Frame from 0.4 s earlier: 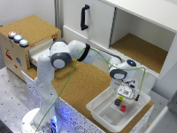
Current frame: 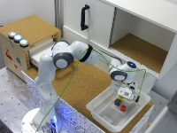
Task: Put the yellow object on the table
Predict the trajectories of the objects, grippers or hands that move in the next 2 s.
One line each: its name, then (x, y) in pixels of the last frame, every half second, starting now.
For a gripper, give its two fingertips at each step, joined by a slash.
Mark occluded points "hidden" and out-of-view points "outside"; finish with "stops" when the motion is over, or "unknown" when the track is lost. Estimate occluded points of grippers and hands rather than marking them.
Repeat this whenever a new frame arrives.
yellow cube: (121, 99) (121, 99) (120, 99) hidden (106, 78)
gripper: (128, 98)/(118, 94) (128, 99)/(119, 95) (125, 99)/(122, 97) (124, 92)/(121, 90) (114, 79)/(111, 77)

